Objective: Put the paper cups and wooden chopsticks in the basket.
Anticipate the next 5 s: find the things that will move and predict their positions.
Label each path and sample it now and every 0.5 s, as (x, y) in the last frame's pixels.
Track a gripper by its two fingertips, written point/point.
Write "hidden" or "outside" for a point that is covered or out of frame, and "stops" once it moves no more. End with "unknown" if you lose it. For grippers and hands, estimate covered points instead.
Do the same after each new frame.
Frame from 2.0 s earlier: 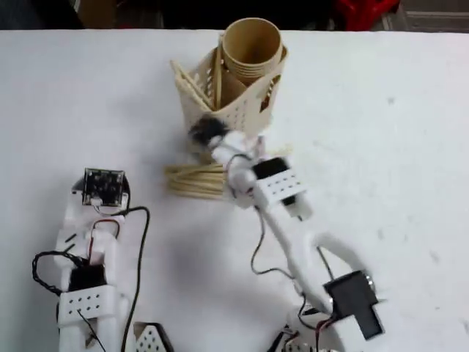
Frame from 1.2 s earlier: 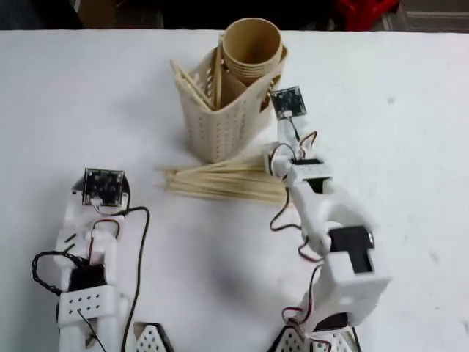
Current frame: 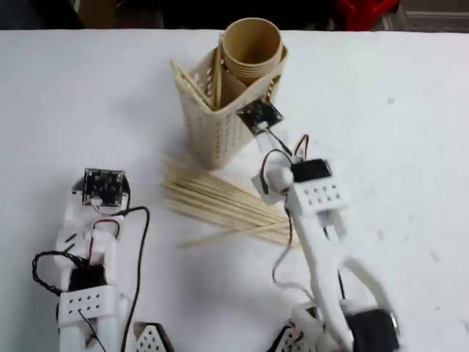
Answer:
wooden chopstick: (240, 232) (240, 232) (240, 232) (239, 231) (240, 232) (239, 230) (227, 208) (216, 132) (205, 56) hidden (207, 53)
right gripper: (271, 189)/(284, 182) (224, 246)/(224, 227) (226, 246)/(225, 227) (226, 237)/(227, 228) (230, 239)/(234, 223) (232, 239)/(234, 226) (234, 213)/(237, 208) (214, 121)/(218, 118) (193, 29)/(199, 27) (196, 14)/(203, 12) (203, 50)/(216, 44)

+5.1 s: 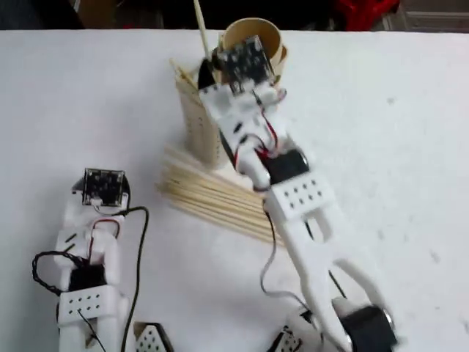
wooden chopstick: (207, 53) (208, 109) (199, 106) stops
wooden chopstick: (229, 209) (229, 209) (229, 209) (229, 209) (229, 209) (229, 209) (229, 209) (229, 210) (230, 211) (220, 179) (210, 147)
right gripper: (204, 59)/(218, 52) (236, 141)/(256, 129) (218, 203)/(231, 188) (222, 214)/(229, 201) (223, 210)/(230, 199) (224, 206)/(232, 193) (224, 202)/(233, 188) (222, 205)/(229, 194) (220, 209)/(224, 203) (211, 176)/(216, 171) (202, 142)/(208, 138)

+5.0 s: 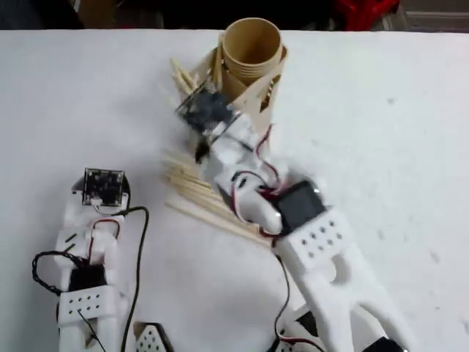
wooden chopstick: (210, 147) (201, 46) (202, 60) (198, 107) stops
right gripper: (202, 142)/(208, 138) (184, 16)/(191, 13) (191, 28)/(203, 23) (212, 95)/(237, 81) (215, 182)/(232, 166) (219, 215)/(228, 200) (221, 211)/(228, 202) (222, 213)/(231, 200) (221, 210)/(230, 197) (220, 207)/(229, 193) (223, 210)/(234, 196)

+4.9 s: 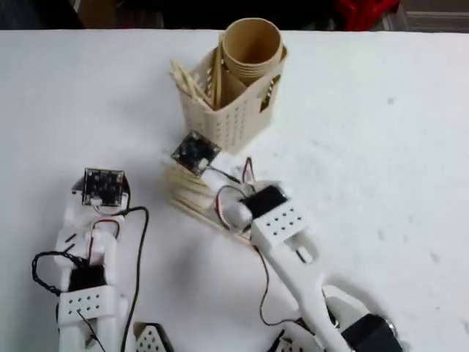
wooden chopstick: (232, 229) (232, 229) (232, 229) (232, 229) (232, 229) (232, 229) (232, 229) (232, 229) (231, 211) (227, 192) (213, 132)
right gripper: (224, 210)/(234, 195) (223, 213)/(232, 197) (224, 196)/(229, 189) (225, 203)/(232, 192) (226, 210)/(236, 194) (225, 195)/(229, 188) (227, 206)/(237, 193) (218, 227)/(227, 210) (221, 208)/(225, 203) (217, 188)/(222, 183) (199, 118)/(206, 114)

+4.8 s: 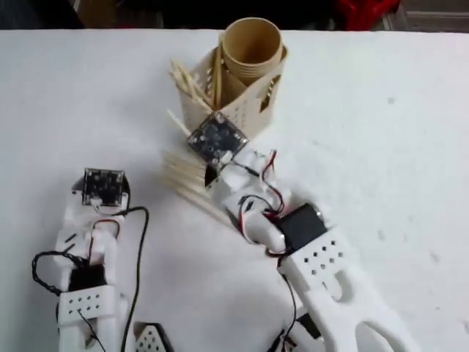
wooden chopstick: (222, 171) (200, 73) (206, 75) (204, 89) (199, 103) stops
right gripper: (211, 164)/(216, 159) (182, 50)/(190, 46) (184, 37)/(202, 29) (195, 85)/(217, 74) (213, 185)/(228, 169) (220, 225)/(229, 208) (222, 216)/(228, 204) (223, 207)/(227, 200) (223, 206)/(230, 196) (223, 205)/(232, 192) (222, 217)/(233, 202)

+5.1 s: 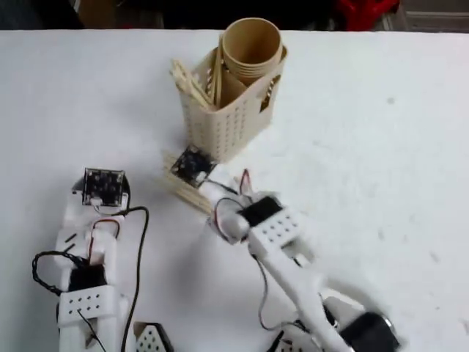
wooden chopstick: (229, 183) (229, 184) (230, 186) (238, 185) (220, 95) (196, 45) (200, 101) stops
right gripper: (222, 220)/(233, 205) (223, 208)/(231, 197) (224, 195)/(229, 189) (231, 185)/(236, 180) (205, 73)/(212, 70) (171, 7)/(181, 4) (191, 73)/(211, 62) (205, 192)/(218, 174) (212, 205)/(220, 191) (217, 210)/(221, 203) (220, 207)/(225, 199)

